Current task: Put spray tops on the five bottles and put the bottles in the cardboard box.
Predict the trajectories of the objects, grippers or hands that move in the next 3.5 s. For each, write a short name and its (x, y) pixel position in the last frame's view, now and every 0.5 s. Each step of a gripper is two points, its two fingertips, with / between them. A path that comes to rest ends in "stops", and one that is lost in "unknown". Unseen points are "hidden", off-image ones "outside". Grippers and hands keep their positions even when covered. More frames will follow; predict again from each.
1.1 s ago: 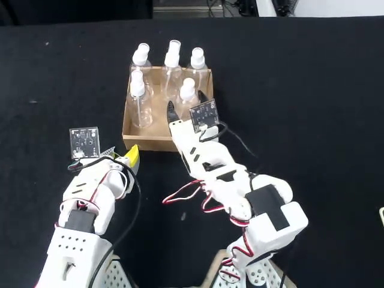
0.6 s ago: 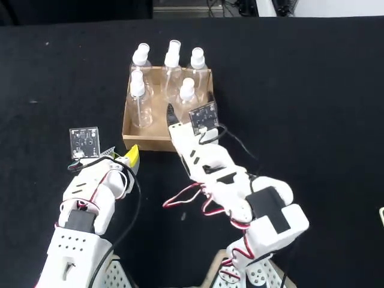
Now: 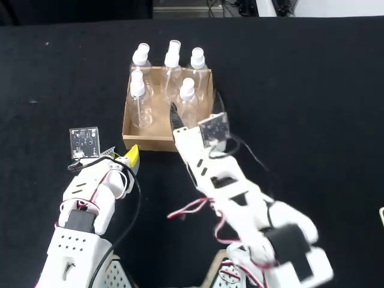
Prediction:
left gripper: (115, 147)/(136, 145) (115, 147)/(120, 146) (106, 152)/(112, 151) (102, 165)/(107, 165) (97, 179)/(103, 178) (94, 189)/(99, 189) stops
right gripper: (173, 103)/(216, 89) (197, 100)/(204, 97) (212, 132)/(218, 130) (224, 152)/(230, 151) (236, 173)/(241, 172) (250, 190)/(254, 189) (254, 190)/(259, 190) (254, 190)/(259, 190)

